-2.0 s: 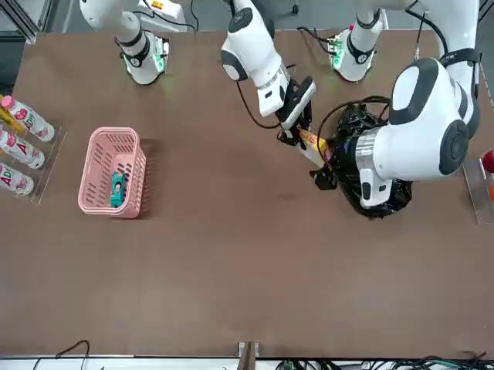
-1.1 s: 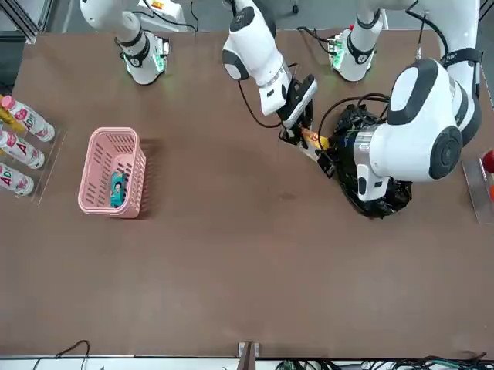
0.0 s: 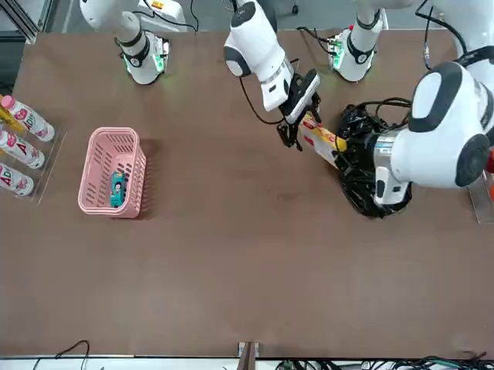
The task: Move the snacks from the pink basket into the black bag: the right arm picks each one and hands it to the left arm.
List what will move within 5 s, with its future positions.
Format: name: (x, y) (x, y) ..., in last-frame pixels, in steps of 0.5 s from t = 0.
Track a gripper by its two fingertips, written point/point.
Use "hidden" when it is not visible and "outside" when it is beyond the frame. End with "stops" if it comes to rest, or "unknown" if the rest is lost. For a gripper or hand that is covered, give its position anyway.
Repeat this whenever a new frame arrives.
yellow snack box: (323, 142) (364, 155) (381, 145) (381, 143) (380, 142) (382, 142) (384, 144) (383, 143) stops
left gripper: (301, 150)/(320, 123) (283, 170)/(306, 143) (252, 195)/(275, 167) (202, 193)/(225, 171) (151, 192)/(174, 176) (103, 190)/(127, 178) (86, 190)/(110, 180) (89, 191)/(113, 182) (93, 190)/(118, 183) (102, 192)/(125, 183) (107, 192)/(128, 183)
right gripper: (333, 155)/(340, 145) (377, 168)/(384, 156) (394, 161)/(400, 150) (394, 160)/(400, 149) (394, 159)/(400, 148) (396, 158)/(401, 148) (397, 160)/(403, 147) (400, 169)/(405, 146) (410, 184)/(415, 147) (421, 176)/(433, 143) (434, 160)/(446, 149)

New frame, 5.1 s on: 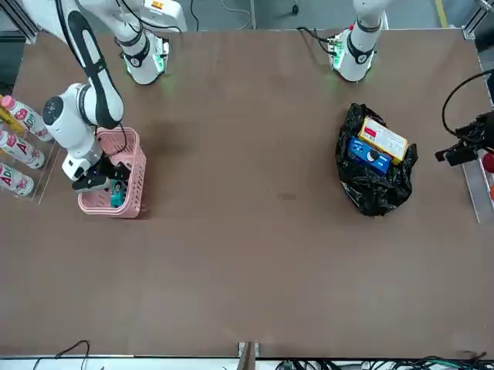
right gripper: (436, 156)/(448, 150) (428, 152)/(434, 146) (411, 150)/(418, 143) (403, 157)/(407, 149) (398, 161)/(402, 151) (391, 160)/(395, 149) (388, 160)/(391, 148) (389, 160)/(392, 149) (388, 160)/(391, 148) (386, 160)/(389, 148) (383, 160)/(386, 149)

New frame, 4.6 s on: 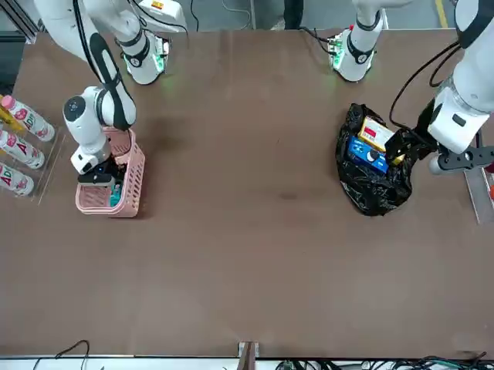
teal snack pack: (117, 188) (116, 188) (117, 188) (117, 189) (117, 189) (117, 190) (118, 186) (119, 179) (107, 169) (102, 164) (115, 163)
left gripper: (110, 188)/(123, 184) (110, 188)/(122, 185) (111, 189)/(123, 186) (112, 190)/(124, 187) (112, 190)/(124, 188) (112, 190)/(124, 189) (113, 185)/(124, 185) (114, 179)/(125, 179) (102, 171)/(113, 169) (98, 165)/(109, 163) (110, 164)/(121, 160)
right gripper: (385, 160)/(388, 148) (383, 160)/(386, 149) (382, 161)/(385, 150) (381, 162)/(385, 150) (382, 162)/(385, 151) (383, 163)/(386, 152) (383, 163)/(386, 152) (377, 166)/(380, 156) (375, 170)/(378, 160) (373, 170)/(377, 160) (366, 175)/(370, 167)

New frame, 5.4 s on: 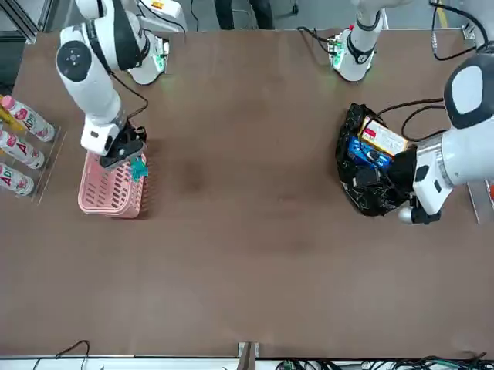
teal snack pack: (135, 161) (168, 155) (199, 157) (240, 160) (266, 147) (268, 149) (269, 149) (269, 150) (269, 151) (269, 152) (283, 155)
left gripper: (130, 162)/(140, 156) (162, 153)/(173, 147) (194, 157)/(205, 150) (235, 162)/(245, 153) (260, 150)/(269, 140) (263, 150)/(273, 141) (264, 151)/(274, 142) (264, 152)/(274, 142) (264, 153)/(274, 143) (264, 153)/(273, 143) (255, 160)/(269, 146)
right gripper: (353, 183)/(357, 177) (326, 192)/(328, 187) (309, 188)/(310, 182) (279, 184)/(280, 178) (266, 172)/(269, 163) (277, 159)/(279, 152) (279, 150)/(280, 144) (265, 147)/(267, 139) (264, 152)/(266, 143) (267, 158)/(269, 150) (282, 163)/(285, 155)

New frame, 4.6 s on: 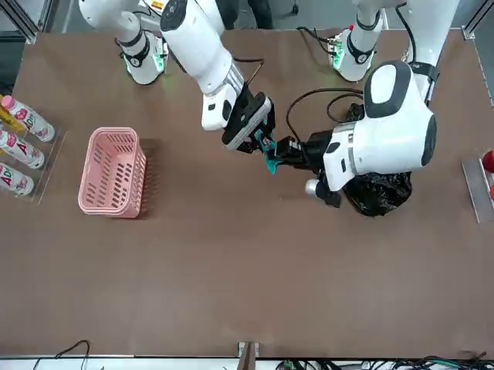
teal snack pack: (269, 152) (286, 155) (304, 159) (321, 163) (350, 159) (380, 156) (394, 159) (384, 171) (380, 177) stops
left gripper: (264, 153)/(273, 143) (252, 162)/(268, 147) (241, 170)/(262, 151) (229, 178)/(256, 154) (179, 185)/(200, 168) (129, 191)/(143, 181) (87, 185)/(102, 178) (58, 160)/(84, 152) (34, 138)/(66, 133) (27, 130)/(60, 128) (28, 130)/(60, 129)
right gripper: (267, 160)/(269, 151) (286, 164)/(289, 156) (305, 169)/(309, 161) (323, 174)/(328, 166) (352, 169)/(357, 162) (381, 165)/(385, 158) (398, 162)/(402, 155) (397, 164)/(401, 157) (413, 164)/(416, 158) (409, 162)/(412, 155) (409, 152)/(423, 147)

